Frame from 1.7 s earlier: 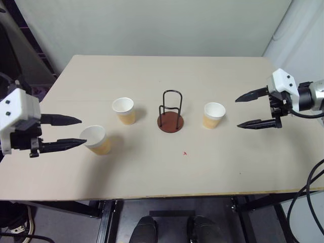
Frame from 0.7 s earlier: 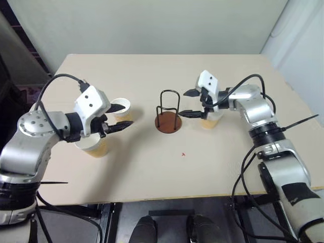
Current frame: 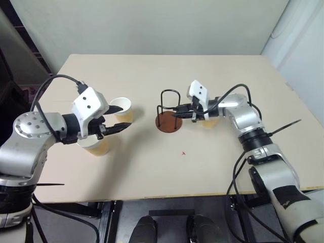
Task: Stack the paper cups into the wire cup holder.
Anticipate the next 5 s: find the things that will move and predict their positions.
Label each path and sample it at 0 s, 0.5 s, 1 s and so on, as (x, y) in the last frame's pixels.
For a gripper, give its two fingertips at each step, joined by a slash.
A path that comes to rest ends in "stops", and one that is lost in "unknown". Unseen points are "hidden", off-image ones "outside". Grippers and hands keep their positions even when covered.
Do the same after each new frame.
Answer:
wire cup holder with wooden base: (169, 114) (174, 135) (178, 152) stops
yellow paper cup: (213, 115) (213, 115) (213, 115) (213, 115) (212, 115) (206, 114) (190, 110) (178, 134) (175, 147) stops
yellow paper cup: (95, 140) (95, 140) (95, 140) (95, 140) (95, 140) (93, 141) (87, 143) (87, 143) (87, 143) (89, 142) (96, 141)
left gripper: (124, 109)/(132, 124) (134, 123)/(137, 140) (142, 134)/(142, 152) (145, 127)/(146, 145) (150, 117)/(154, 133) (144, 119)/(148, 136) (125, 130)/(125, 150) (121, 137)/(121, 157) (99, 137)/(100, 156) (78, 140)/(80, 155) (91, 143)/(93, 150)
right gripper: (172, 109)/(172, 115) (181, 130)/(181, 135) (191, 143)/(194, 151) (205, 123)/(213, 148) (208, 109)/(209, 126) (206, 115)/(204, 121) (202, 107)/(196, 117) (183, 127)/(182, 140) (175, 117)/(185, 145) (175, 107)/(183, 134) (177, 105)/(184, 134)

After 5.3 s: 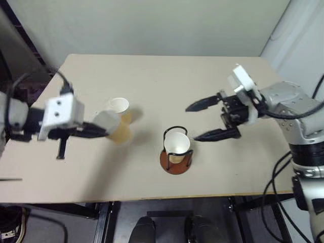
yellow paper cup: (112, 127) (171, 124) (179, 130) (178, 137) (178, 142) (178, 145) stops
yellow paper cup: (120, 112) (120, 112) (120, 112) (120, 112) (120, 112) (120, 112) (119, 112) (146, 93) (165, 113) (173, 130) (178, 142)
left gripper: (106, 131)/(109, 135) (161, 127)/(163, 133) (171, 133)/(171, 138) (157, 127)/(158, 135) (136, 110)/(137, 123) (124, 106)/(125, 121) (123, 116)/(124, 123) (141, 95)/(149, 105) (158, 115)/(164, 126) (167, 133)/(170, 142) (184, 132)/(167, 156)
right gripper: (185, 110)/(193, 139) (234, 104)/(238, 134) (237, 104)/(242, 137) (222, 94)/(224, 127) (202, 79)/(199, 108) (188, 72)/(182, 100) (194, 77)/(188, 105) (226, 90)/(227, 120) (236, 85)/(239, 119) (236, 87)/(237, 120) (234, 92)/(236, 125)

